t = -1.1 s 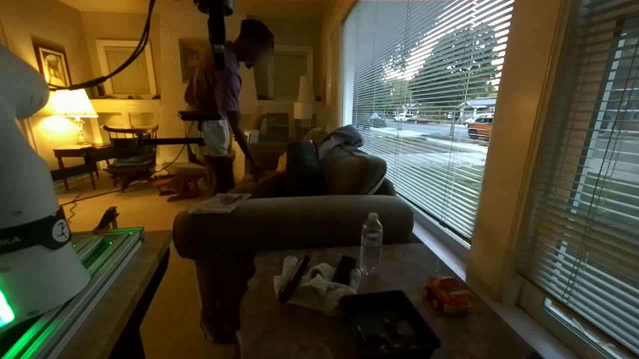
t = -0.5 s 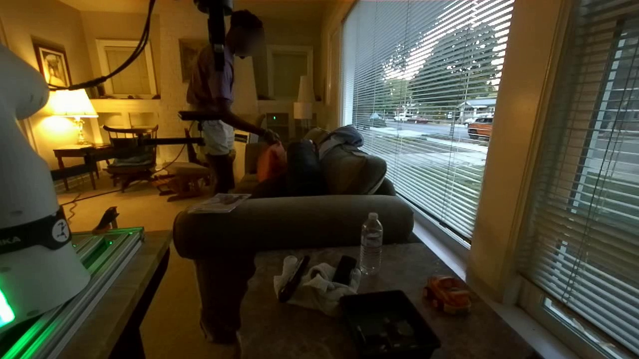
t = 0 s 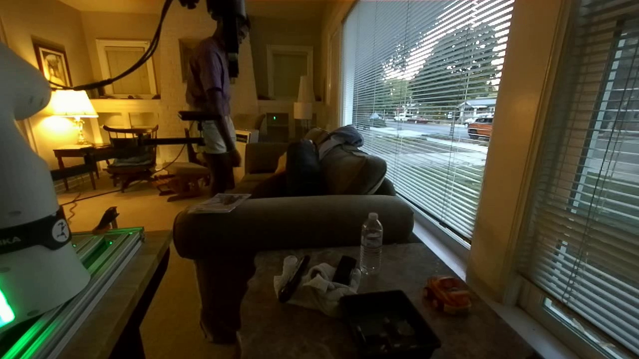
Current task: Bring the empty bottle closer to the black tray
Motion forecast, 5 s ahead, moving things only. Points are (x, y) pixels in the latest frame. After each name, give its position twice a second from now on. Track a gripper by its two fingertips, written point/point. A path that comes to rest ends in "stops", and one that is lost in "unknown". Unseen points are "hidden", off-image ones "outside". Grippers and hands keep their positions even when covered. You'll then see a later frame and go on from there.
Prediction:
gripper: (236, 73)/(236, 77) (292, 108)/(292, 105) (340, 132)/(342, 124) (352, 158)/(359, 148) (353, 161)/(360, 150) (357, 173)/(366, 162) (367, 187)/(375, 175) (369, 198)/(376, 187) (370, 206)/(376, 195) (370, 214)/(376, 203) (369, 218)/(375, 207)

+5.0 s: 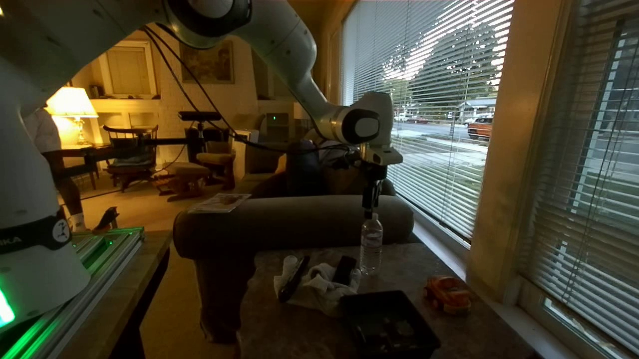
clear plastic bottle: (371, 245) (371, 245) (373, 236) (377, 224) (380, 213) (403, 226) (434, 248) (457, 274) (474, 296) (462, 296) (455, 301)
gripper: (369, 218)/(375, 207) (374, 220)/(377, 214) (374, 216)/(376, 212) (375, 205)/(377, 201) (381, 182)/(383, 179) (403, 190)/(407, 186) (436, 210)/(443, 205) (464, 236)/(475, 231) (472, 257)/(485, 252) (459, 261)/(472, 257) (453, 267)/(467, 263)

